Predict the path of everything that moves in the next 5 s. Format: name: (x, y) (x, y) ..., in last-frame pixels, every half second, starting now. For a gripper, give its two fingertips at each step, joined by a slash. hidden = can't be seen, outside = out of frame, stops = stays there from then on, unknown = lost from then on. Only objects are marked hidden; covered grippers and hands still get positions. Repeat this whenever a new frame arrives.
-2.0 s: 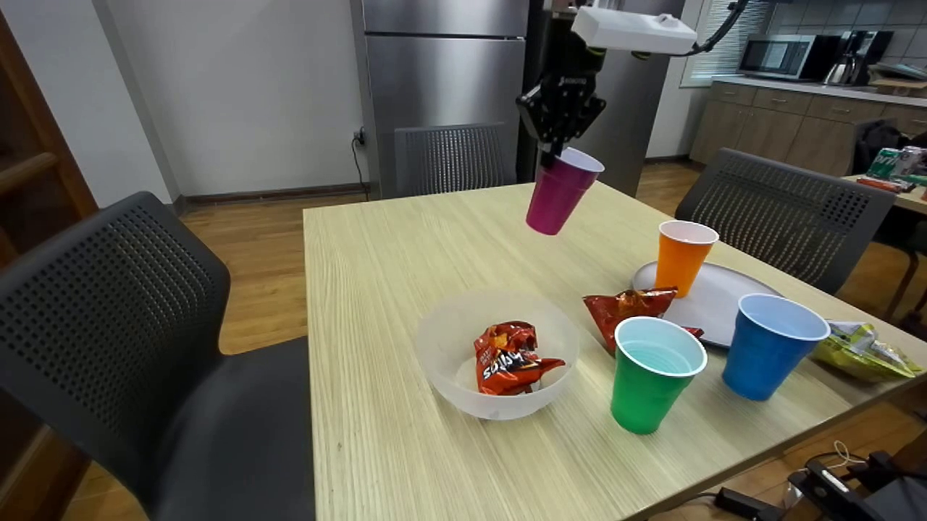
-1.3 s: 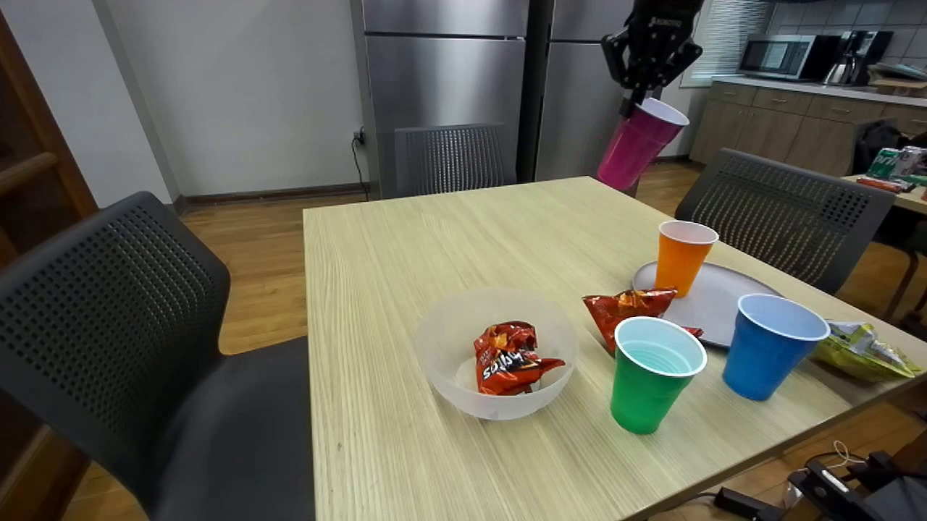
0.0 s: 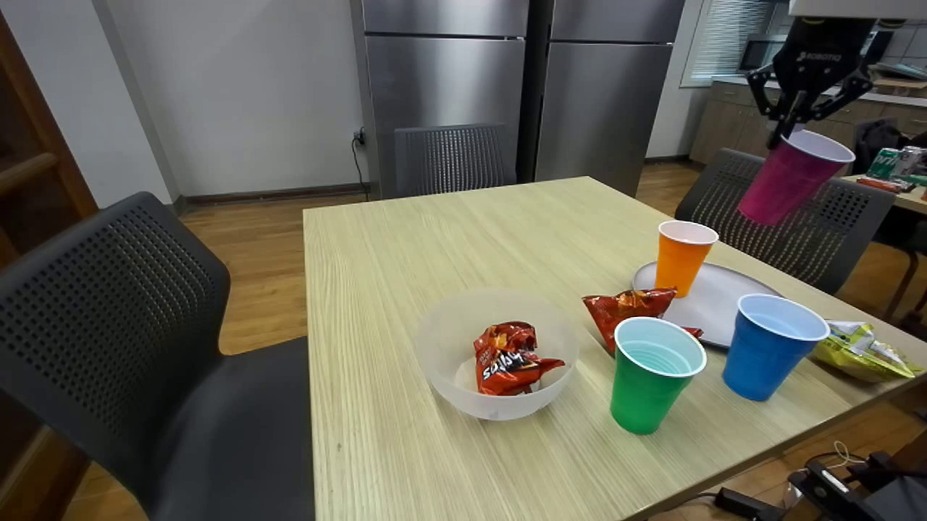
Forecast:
purple plastic cup: (794, 177) (803, 191) (812, 204) (816, 218) (797, 227) (784, 236) (779, 245) (770, 251) (764, 254) (755, 257) (744, 258)
gripper: (777, 149)/(773, 148) (800, 169)/(795, 169) (809, 181)/(805, 180) (794, 188)/(790, 188) (766, 201)/(763, 200) (766, 213)/(762, 212) (758, 223)/(754, 222) (751, 228)/(747, 228) (745, 231)/(742, 231) (745, 233)/(731, 231) (759, 216)/(712, 210)

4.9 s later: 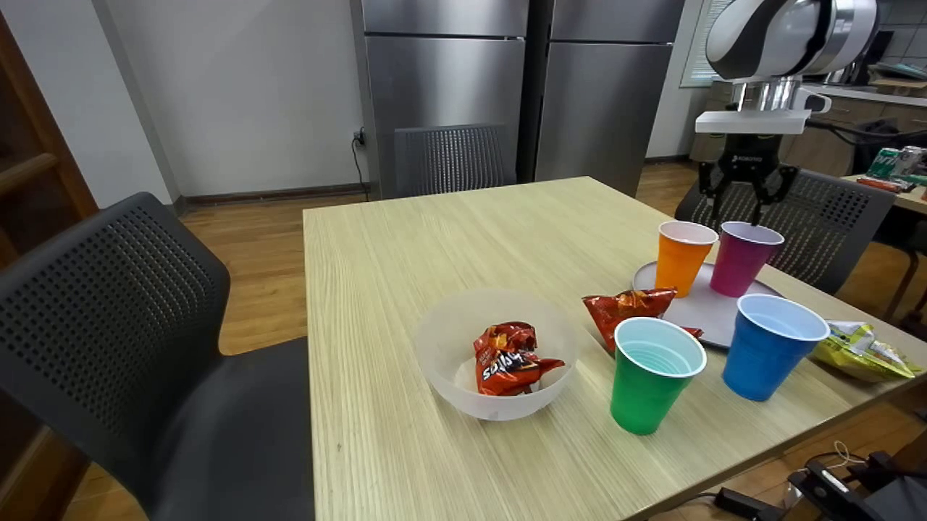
gripper: (755, 225)/(716, 219) (764, 182)/(706, 174) (736, 159)/(675, 154) (702, 177)/(642, 177) (717, 207)/(661, 214) (743, 230)/(690, 241) (726, 246)/(674, 260) (696, 274)/(642, 290) (684, 291)/(629, 306) (677, 301)/(623, 317) (666, 309)/(628, 321)

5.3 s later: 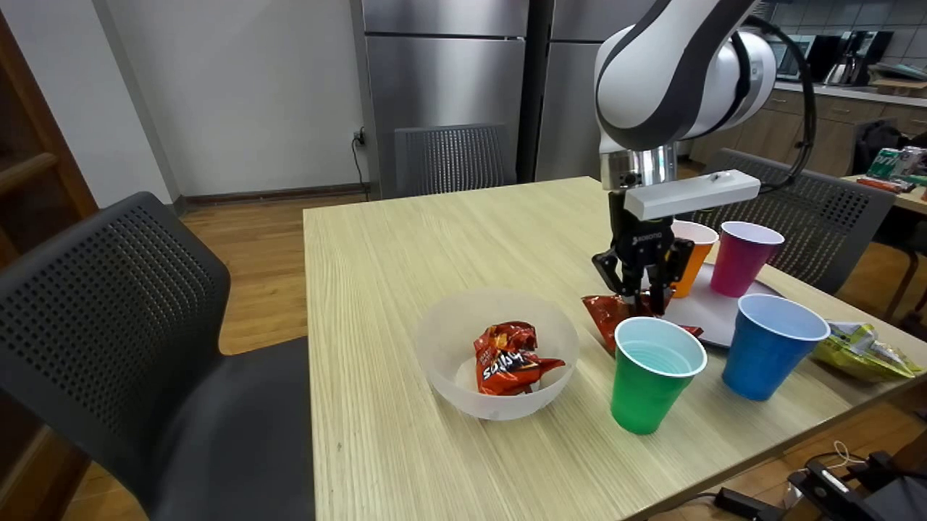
red Doritos bag: (636, 323) (639, 320) (620, 297) (585, 261) (554, 249) (530, 272) (506, 295) (509, 326) stops
gripper: (657, 313)/(637, 319) (645, 311)/(644, 311) (623, 286)/(623, 286) (588, 243)/(588, 243) (549, 222)/(549, 223) (510, 237)/(510, 237) (497, 275)/(496, 275) (505, 312)/(505, 312) (493, 329)/(493, 329) (494, 331)/(486, 336) (507, 311)/(461, 337)

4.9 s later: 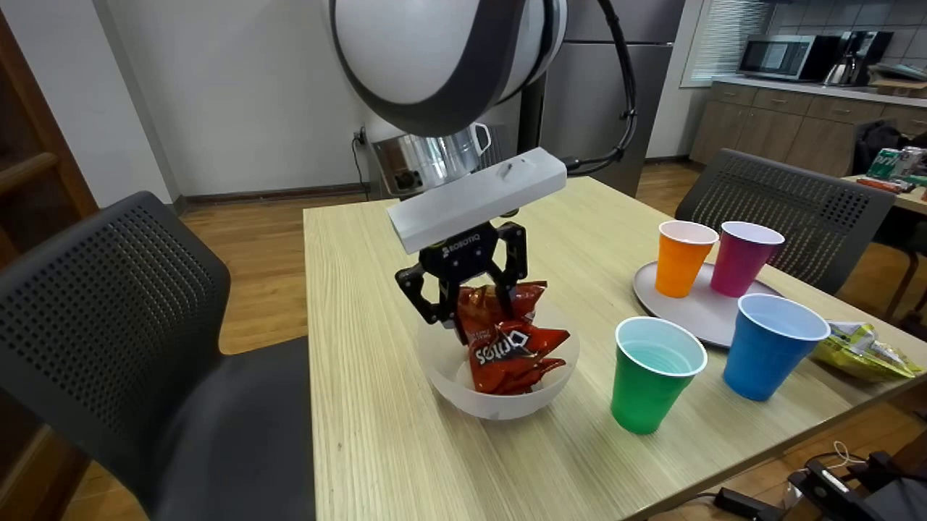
gripper: (506, 316)/(465, 339) (506, 279)/(439, 313) (519, 259)/(448, 286) (553, 241)/(481, 258) (606, 227)/(533, 237) (675, 208)/(604, 216) (733, 204)/(662, 209) (764, 226)/(692, 227) (776, 255)/(703, 255) (788, 288)/(713, 289) (792, 316)/(717, 317)

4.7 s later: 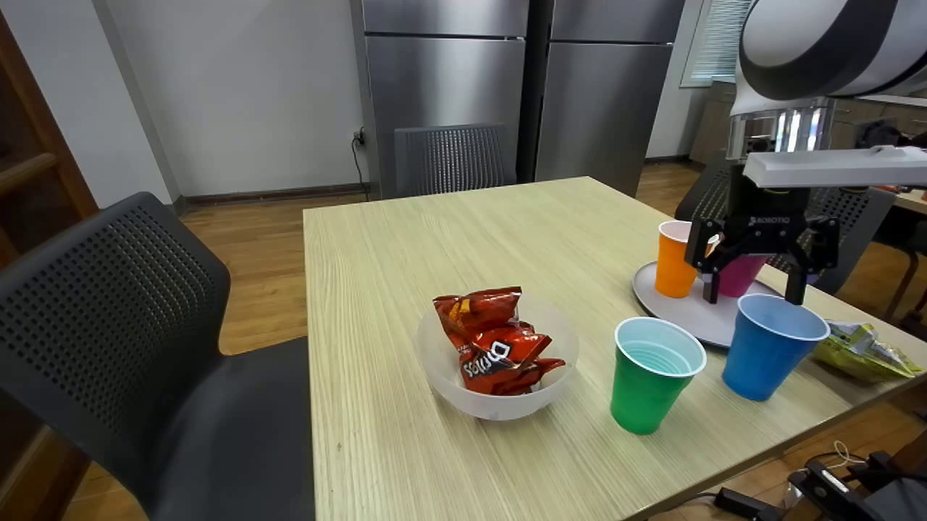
blue plastic cup: (771, 344) (771, 344) (771, 344) (771, 343) (761, 328) (750, 298) (745, 267) (754, 257) (767, 264) (781, 273) (780, 281)
gripper: (789, 302)/(715, 303) (789, 326)/(719, 327) (765, 335)/(735, 335) (749, 333)/(746, 333) (740, 317)/(737, 317) (730, 287)/(727, 287) (722, 254)/(719, 254) (733, 245)/(730, 245) (747, 254)/(744, 254) (760, 263)/(757, 263) (757, 271)/(754, 271)

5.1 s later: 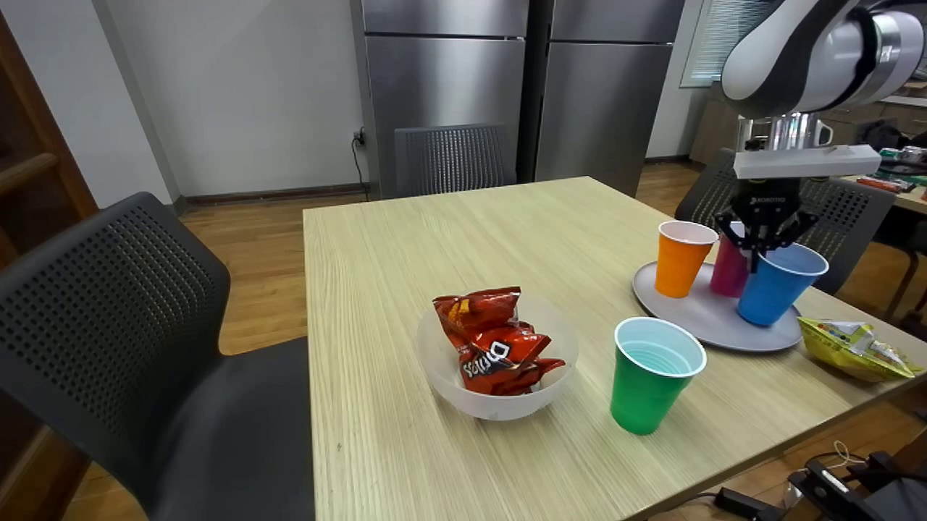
gripper: (757, 272)/(754, 272) (763, 276)/(747, 276) (782, 271)/(730, 272) (790, 259)/(724, 259) (797, 242)/(730, 245) (771, 239)/(701, 243) (738, 265)/(663, 273) (737, 303)/(653, 314) (729, 330)/(638, 342) (709, 330)/(618, 340) (681, 338)/(596, 349)

